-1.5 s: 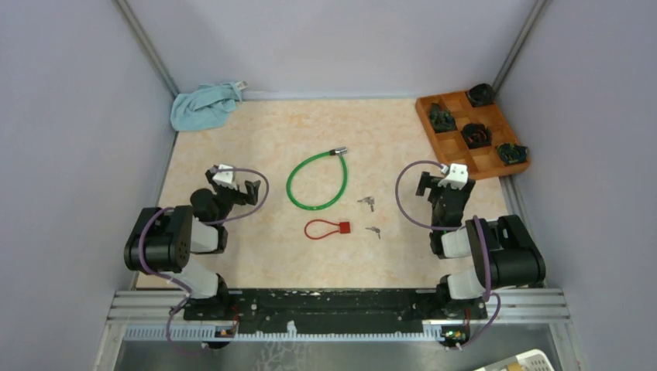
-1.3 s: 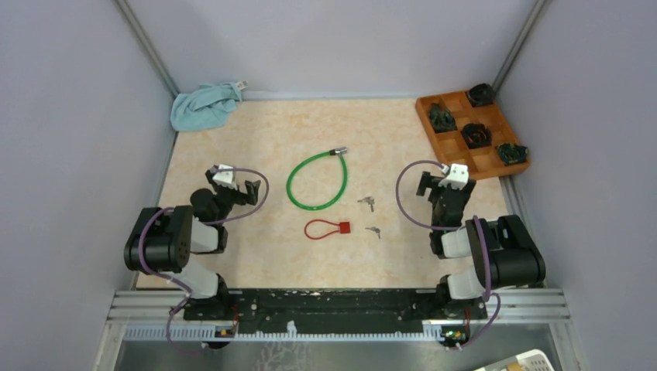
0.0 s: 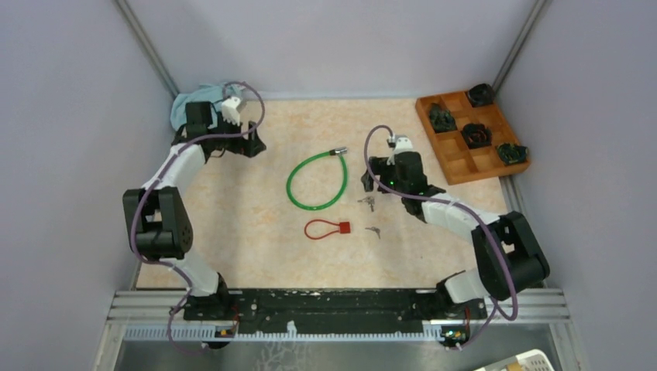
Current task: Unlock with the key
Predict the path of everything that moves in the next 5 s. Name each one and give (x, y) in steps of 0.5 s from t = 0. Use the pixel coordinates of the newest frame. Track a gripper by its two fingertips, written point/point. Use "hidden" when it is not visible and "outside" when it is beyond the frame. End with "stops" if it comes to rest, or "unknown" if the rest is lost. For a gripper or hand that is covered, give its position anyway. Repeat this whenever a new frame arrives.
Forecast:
robot's left gripper: (245, 140)/(265, 147) (269, 137)/(288, 150) (291, 158)/(308, 172) (298, 166)/(313, 181) (300, 165)/(314, 180) (307, 170)/(320, 187) (327, 187)/(332, 208) (328, 181)/(333, 205) (325, 181)/(330, 204) (323, 179)/(329, 203) (320, 178)/(326, 202)
robot's right gripper: (363, 178)/(385, 176) (362, 198)/(373, 198) (367, 199)/(376, 199) (365, 199)/(375, 198) (369, 202)/(373, 201) (368, 203)/(368, 203) (361, 200)/(367, 199) (364, 198)/(376, 196) stops

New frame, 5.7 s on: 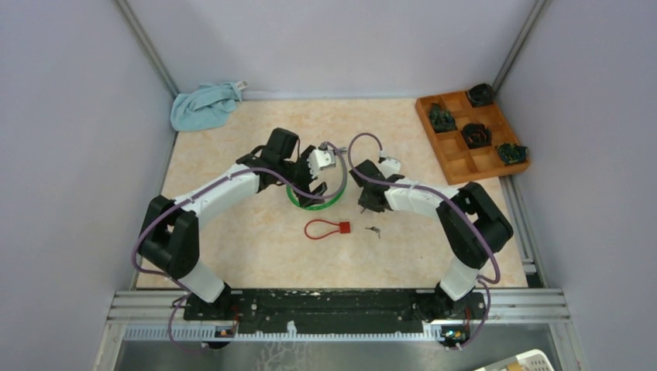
larger bunch of silver keys: (366, 206) (363, 204) (347, 195) (334, 189) (327, 189) (322, 189) (320, 191) (317, 193) (316, 191) (315, 188) (309, 184)
robot's left gripper: (316, 176)/(323, 200) (316, 178)/(323, 202) (312, 179)/(316, 205) (317, 182)/(319, 203) (322, 204)/(322, 212) (319, 208)/(319, 209) (320, 198)/(320, 210) (317, 206)/(316, 210) (315, 208)/(315, 213) (310, 190)/(309, 196) (310, 174)/(309, 179)
robot's right gripper: (366, 203)/(371, 205) (365, 201)/(366, 201) (353, 190)/(353, 190) (330, 184)/(330, 184) (319, 184)/(319, 184) (320, 184)/(320, 184) (317, 188)/(317, 188) (317, 190)/(318, 190) (320, 188)/(329, 185) (319, 186)/(328, 185) (307, 184)/(313, 184)

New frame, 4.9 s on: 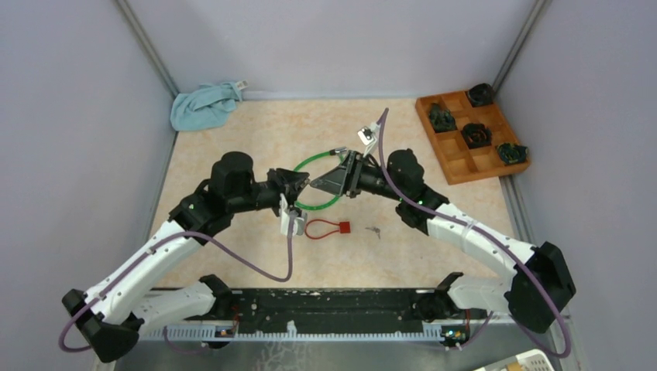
larger bunch of silver keys: (309, 184) (309, 183) (309, 182) (311, 186) (325, 229) stops
red cable padlock: (327, 229) (327, 229) (327, 229) (327, 229) (327, 229) (327, 229) (327, 229) (328, 229) (331, 228) (343, 215) (361, 213)
robot's left gripper: (309, 176)/(308, 181) (311, 170)/(311, 175) (308, 167)/(307, 171) (313, 160)/(310, 187) (311, 177)/(309, 205) (310, 217)/(308, 234) (290, 200)/(293, 216) (275, 198)/(280, 216) (263, 204)/(266, 225) (285, 200)/(287, 220) (318, 220)/(318, 233)
robot's right gripper: (311, 183)/(318, 183) (304, 183)/(311, 181) (302, 177)/(305, 177) (311, 174)/(312, 173) (341, 176)/(342, 176) (352, 206)/(360, 206) (340, 224)/(355, 222) (339, 224)/(351, 221) (345, 227)/(349, 226) (359, 211)/(365, 211) (377, 213)/(384, 213)

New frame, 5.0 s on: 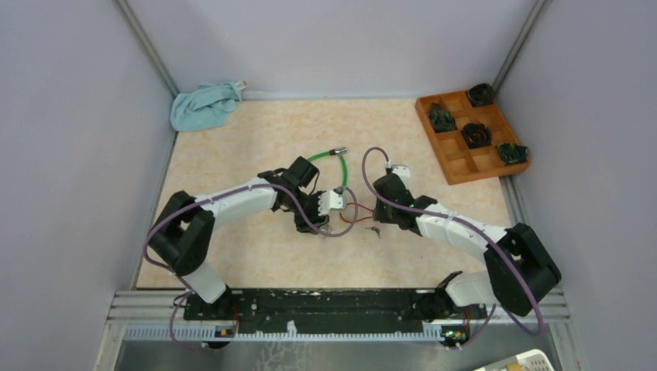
larger bunch of silver keys: (325, 231) (326, 231) (327, 232) (328, 229) (328, 224) hidden hidden (335, 184) stops
robot's left gripper: (318, 220)/(318, 234) (326, 220)/(325, 231) (331, 229)/(329, 235) (330, 231)/(330, 231) (337, 193)/(337, 193) (338, 185)/(338, 185) (339, 185)/(339, 185) (340, 178)/(340, 178) (335, 157)/(342, 178) (315, 170)/(318, 192) (322, 185)/(320, 200)
robot's right gripper: (377, 213)/(384, 213) (373, 203)/(391, 206) (381, 199)/(396, 203) (381, 201)/(393, 204) (368, 192)/(378, 195) (348, 195)/(353, 191) (336, 192)/(341, 184) (331, 183)/(336, 177) (329, 182)/(330, 181) stops

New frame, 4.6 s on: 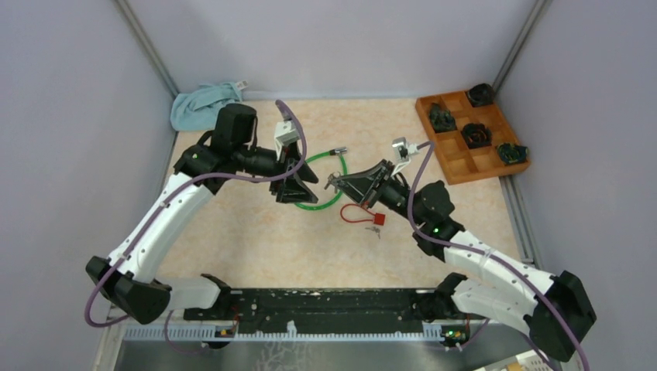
larger bunch of silver keys: (332, 182) (330, 184) (328, 185) (325, 189) (321, 189) (322, 183) (325, 182) (326, 180) (332, 177) (336, 182) (335, 199)
robot's left gripper: (317, 180)/(317, 198) (325, 187)/(323, 200) (325, 190)/(325, 190) (317, 189)/(317, 189) (319, 175)/(319, 175) (319, 164)/(319, 164) (318, 162)/(318, 162) (317, 162)/(317, 162) (319, 155)/(312, 172) (323, 192)/(322, 221) (319, 191)/(321, 211)
robot's right gripper: (332, 178)/(333, 178) (329, 179)/(329, 178) (326, 181)/(327, 180) (333, 170)/(339, 164) (328, 169)/(331, 167) (325, 171)/(326, 170) (320, 171)/(320, 171) (321, 174)/(321, 174) (337, 167)/(337, 167) (338, 183)/(338, 183) (340, 199)/(341, 198)

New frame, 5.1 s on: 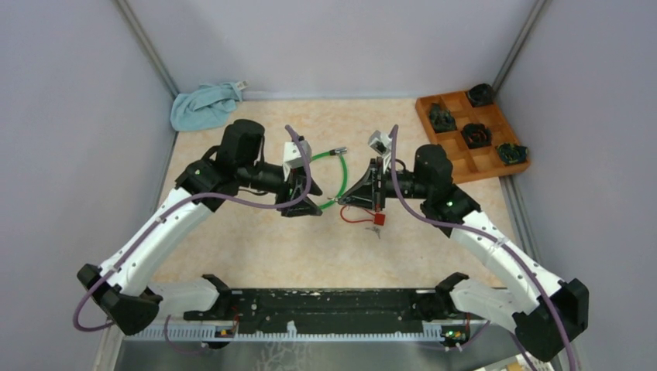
larger bunch of silver keys: (334, 200) (328, 205) (328, 205) (328, 204) (333, 200) (347, 191) (360, 182) (368, 178) (368, 177) (370, 175) (372, 173)
green cable lock: (317, 179) (317, 179) (317, 179) (317, 179) (317, 179) (317, 179) (317, 179) (317, 179) (314, 183) (307, 191) (299, 200)
robot's left gripper: (322, 194)/(322, 212) (326, 198)/(326, 206) (327, 204)/(327, 204) (325, 203)/(325, 203) (324, 203)/(324, 203) (323, 195)/(324, 204) (310, 153)/(322, 171) (315, 148)/(323, 164) (321, 153)/(325, 163) (333, 163)/(333, 163) (314, 154)/(314, 154)
robot's right gripper: (339, 200)/(339, 199) (330, 205)/(330, 204) (328, 200)/(328, 199) (327, 201)/(328, 199) (326, 198)/(326, 196) (330, 193)/(330, 193) (370, 168)/(370, 168) (371, 173)/(372, 173) (372, 175)/(372, 175) (373, 179)/(374, 179) (378, 167)/(378, 167)

